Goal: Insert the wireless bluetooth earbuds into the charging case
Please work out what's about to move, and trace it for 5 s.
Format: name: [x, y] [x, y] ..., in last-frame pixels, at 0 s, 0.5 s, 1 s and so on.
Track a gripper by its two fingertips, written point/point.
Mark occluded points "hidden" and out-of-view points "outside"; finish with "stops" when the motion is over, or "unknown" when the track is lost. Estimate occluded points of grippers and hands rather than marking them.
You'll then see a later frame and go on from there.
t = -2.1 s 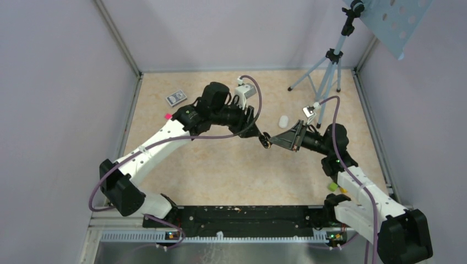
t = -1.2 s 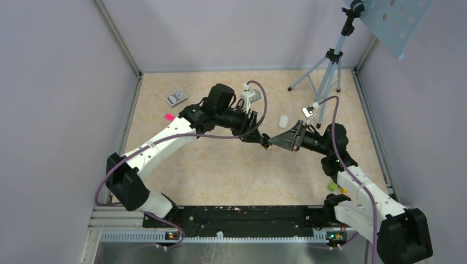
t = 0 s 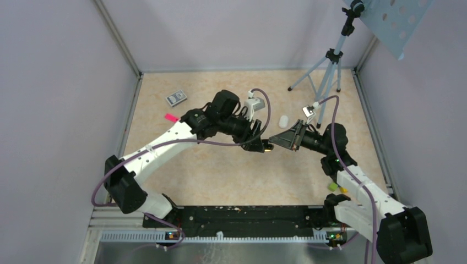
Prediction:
black charging case: [267, 146] [266, 147] [264, 149] [263, 150] [263, 150] [263, 149] [262, 147] [260, 143] [261, 135] stops
robot's left gripper: [257, 144]/[264, 150] [250, 136]/[259, 143] [260, 133]/[264, 142] [262, 139]/[265, 146] [264, 142]/[265, 145] [264, 143]/[265, 145] [261, 137]/[262, 138] [258, 140]/[260, 140] [258, 130]/[261, 128] stops
robot's right gripper: [269, 138]/[270, 138] [269, 137]/[270, 138] [268, 138]/[269, 139] [267, 139]/[268, 139] [267, 139]/[268, 139] [267, 138]/[268, 139] [273, 122]/[279, 124] [261, 140]/[271, 137] [256, 146]/[268, 141] [259, 141]/[271, 138] [263, 138]/[274, 135]

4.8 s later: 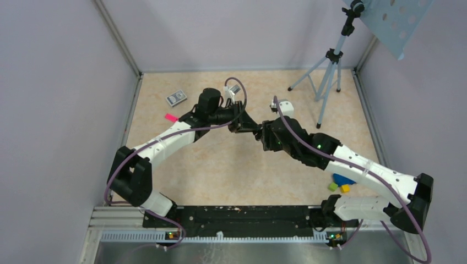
robot's right gripper: [262, 138]/[274, 135] [257, 139]/[269, 135] [253, 140]/[268, 135] [257, 138]/[271, 135] [261, 137]/[274, 134] [255, 139]/[269, 135] [257, 140]/[270, 136] [260, 139]/[272, 136] [262, 138]/[275, 134] [258, 136]/[266, 135] [253, 139]/[260, 137]

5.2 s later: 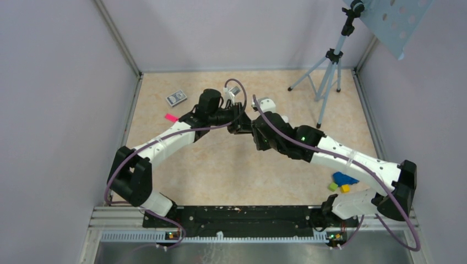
robot's right gripper: [255, 139]/[259, 137] [256, 138]/[259, 137] [254, 139]/[255, 138] [253, 144]/[254, 142] [252, 146]/[255, 141] [253, 148]/[259, 140] [251, 159]/[256, 154] [243, 155]/[248, 152] [248, 149]/[255, 146] [253, 143]/[260, 141] [241, 153]/[247, 149]

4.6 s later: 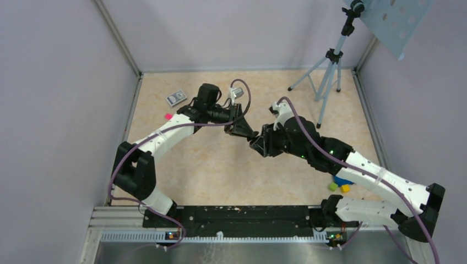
black charging case: [254, 140] hidden hidden [252, 139] [253, 140] [253, 141] [252, 142] [249, 143] [247, 145] [248, 147] [247, 144]
robot's left gripper: [253, 136]/[255, 135] [253, 136]/[255, 135] [253, 136]/[255, 135] [253, 136]/[255, 135] [253, 136]/[255, 135] [253, 136]/[255, 135] [253, 136]/[255, 135] [252, 138]/[253, 137] [249, 143]/[251, 142] [249, 142]/[251, 141] [243, 134]/[245, 132]
robot's right gripper: [253, 145]/[259, 142] [240, 152]/[246, 148] [242, 146]/[249, 142] [241, 148]/[248, 144] [255, 143]/[260, 141] [251, 145]/[256, 143] [252, 145]/[253, 144] [251, 146]/[252, 144] [252, 145]/[252, 144] [250, 145]/[257, 138] [253, 142]/[262, 143]

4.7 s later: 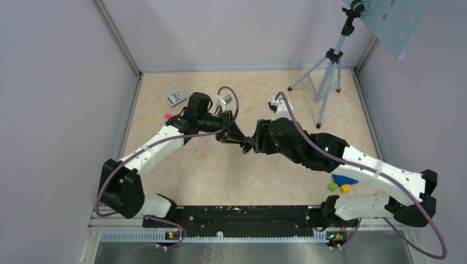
black charging case: [247, 147] [246, 141] [245, 135] [245, 134] [245, 134] [245, 134] [245, 134] [245, 135] [246, 137] stops
robot's left gripper: [246, 141]/[248, 140] [242, 131]/[244, 130] [242, 130]/[244, 129] [242, 130]/[244, 129] [242, 130]/[244, 129] [242, 131]/[244, 129] [241, 131]/[244, 129] [242, 130]/[244, 129] [243, 132]/[245, 131] stops
robot's right gripper: [251, 140]/[262, 138] [246, 140]/[254, 142] [241, 141]/[248, 143] [244, 138]/[250, 139] [244, 136]/[249, 137] [243, 136]/[247, 137] [244, 137]/[247, 137] [244, 137]/[247, 136] [244, 138]/[247, 137] stops

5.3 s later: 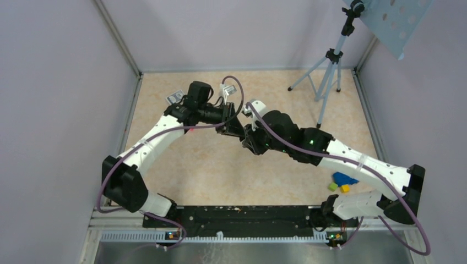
black charging case: [246, 140] [245, 141] [245, 142] [239, 143] [232, 150] [231, 154] [232, 153] [233, 154] [233, 154] stops
black earbud: hidden hidden [250, 183] [265, 188] [274, 190] [274, 190] [274, 190] [272, 190] [271, 189] [270, 187] [266, 167]
robot's left gripper: [245, 135]/[247, 135] [246, 137]/[247, 136] [246, 137]/[247, 136] [241, 132]/[243, 131] [228, 149]/[231, 148] [229, 148]/[231, 147] [230, 148]/[232, 147] [230, 148]/[232, 147] [231, 148]/[233, 148] [231, 149]/[233, 148] [237, 152]/[239, 151]
robot's right gripper: [244, 143]/[247, 141] [244, 145]/[246, 143] [241, 148]/[244, 144] [251, 150]/[255, 145] [274, 182]/[281, 180] [276, 189]/[281, 192] [273, 188]/[278, 192] [274, 188]/[277, 190] [270, 186]/[273, 189] [272, 186]/[274, 187] [270, 163]/[272, 164]

